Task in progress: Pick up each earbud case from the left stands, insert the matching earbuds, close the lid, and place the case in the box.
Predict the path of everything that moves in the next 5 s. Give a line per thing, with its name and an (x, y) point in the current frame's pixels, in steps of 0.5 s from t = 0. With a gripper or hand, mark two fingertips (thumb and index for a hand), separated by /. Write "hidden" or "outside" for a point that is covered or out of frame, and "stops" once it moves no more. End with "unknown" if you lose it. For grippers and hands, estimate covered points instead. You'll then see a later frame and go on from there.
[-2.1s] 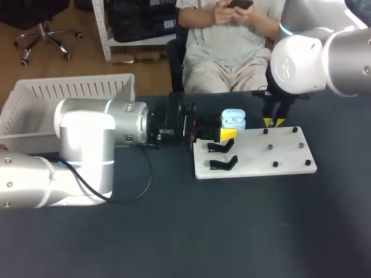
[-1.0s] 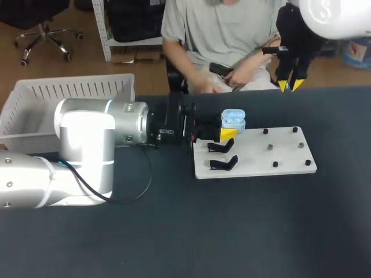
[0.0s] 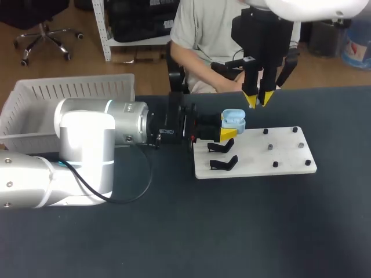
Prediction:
light blue earbud: (256, 103) (245, 104) (237, 107) (235, 110) (233, 112) (232, 113) (232, 114) (233, 115) stops
hand on the left: (239, 84)/(245, 87) (229, 84)/(233, 89) (222, 84)/(224, 91) (219, 85)/(222, 91) (216, 85)/(220, 90) (206, 83)/(211, 88) (190, 80)/(196, 85) (174, 76)/(181, 82) (115, 49)/(121, 53) (82, 34)/(87, 38) (88, 38)/(93, 43)
hand on the right: (238, 77)/(237, 85) (239, 78)/(237, 86) (237, 79)/(236, 87) (234, 81)/(233, 88) (232, 81)/(229, 88) (216, 81)/(215, 87) (184, 76)/(185, 82) (151, 72)/(156, 78) (116, 73)/(124, 77) (101, 76)/(111, 80) (118, 83)/(127, 86)
robot's right gripper: (256, 105)/(262, 104) (244, 105)/(250, 103) (237, 110)/(243, 108) (235, 113)/(241, 111) (231, 115)/(238, 113) (229, 114)/(235, 112) (231, 116)/(237, 114) (231, 118)/(237, 116) stops

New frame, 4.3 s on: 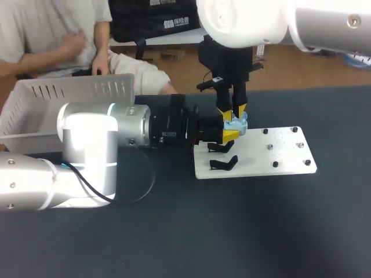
hand on the left: (80, 32)/(84, 37) (86, 36)/(90, 41) (92, 40)/(97, 46) (95, 42)/(99, 48) (99, 44)/(102, 50) (104, 52)/(108, 56) (100, 54)/(104, 58) (98, 54)/(103, 58) (96, 47)/(102, 53) (94, 42)/(101, 49) outside
hand on the right: (94, 74)/(104, 77) (111, 80)/(120, 83) (128, 87)/(136, 90) (126, 84)/(134, 88) (113, 75)/(121, 81) (118, 78)/(125, 84) (114, 76)/(121, 83) (112, 76)/(119, 83) (110, 75)/(117, 82) (108, 74)/(116, 81) outside
robot's right gripper: (232, 120)/(237, 117) (232, 120)/(238, 117) (232, 121)/(237, 119) (232, 122)/(237, 119) (232, 123)/(237, 121) (226, 123)/(241, 116) (235, 115)/(251, 109) (242, 123)/(259, 117) (236, 123)/(256, 115) (229, 108)/(261, 99) (240, 99)/(276, 93)

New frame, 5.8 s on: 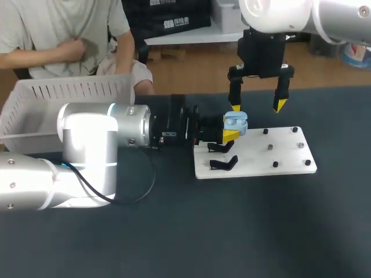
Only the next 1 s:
light blue earbud case: (235, 123) (214, 115) (192, 107)
hand on the left: (79, 39)/(85, 45) (85, 45)/(90, 50) (90, 51)/(96, 54)
robot's left gripper: (238, 125)/(238, 132) (238, 125)/(238, 132) (193, 105)/(195, 112)
robot's right gripper: (241, 116)/(276, 111) (248, 103)/(285, 99) (272, 91)/(311, 92)

